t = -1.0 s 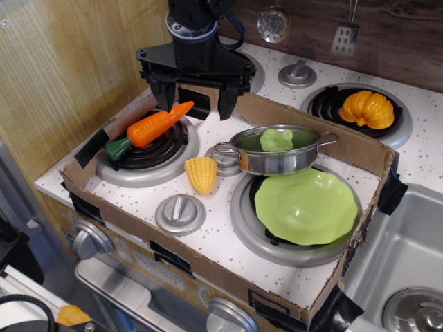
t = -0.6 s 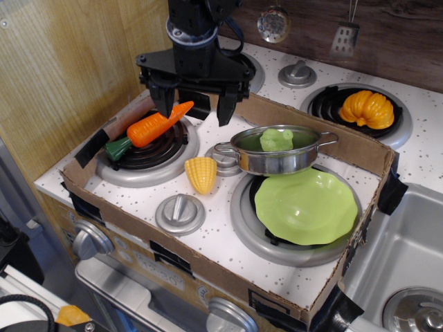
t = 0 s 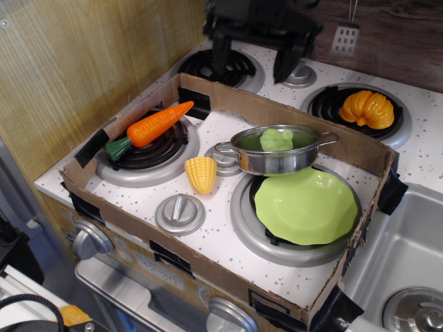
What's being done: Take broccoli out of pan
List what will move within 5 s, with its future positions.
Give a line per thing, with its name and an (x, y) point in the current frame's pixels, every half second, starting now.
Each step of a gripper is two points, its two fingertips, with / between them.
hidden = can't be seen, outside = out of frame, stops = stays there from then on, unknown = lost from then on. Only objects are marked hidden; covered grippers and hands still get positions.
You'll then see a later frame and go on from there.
green toy broccoli: (277, 142) (277, 142) (277, 142) (277, 141) (278, 140) (277, 142) (273, 120) (253, 67) (221, 75) (226, 97) (228, 118)
black robot gripper: (219, 74)/(278, 82) (260, 92)/(318, 97) (268, 131)/(322, 131) (261, 139)/(313, 139) (255, 149)/(309, 151) (257, 153)/(301, 153) (253, 130)/(293, 130) (232, 78)/(273, 81) (201, 86)/(239, 91) (205, 103)/(245, 108) (204, 116)/(248, 121)

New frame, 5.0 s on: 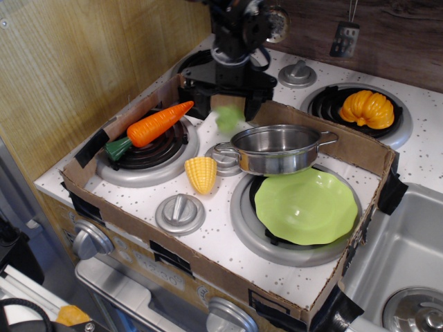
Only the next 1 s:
green toy broccoli: (228, 118) (214, 116) (206, 116)
black robot gripper: (204, 116)/(248, 121) (190, 94)/(239, 102) (192, 62)/(244, 74)

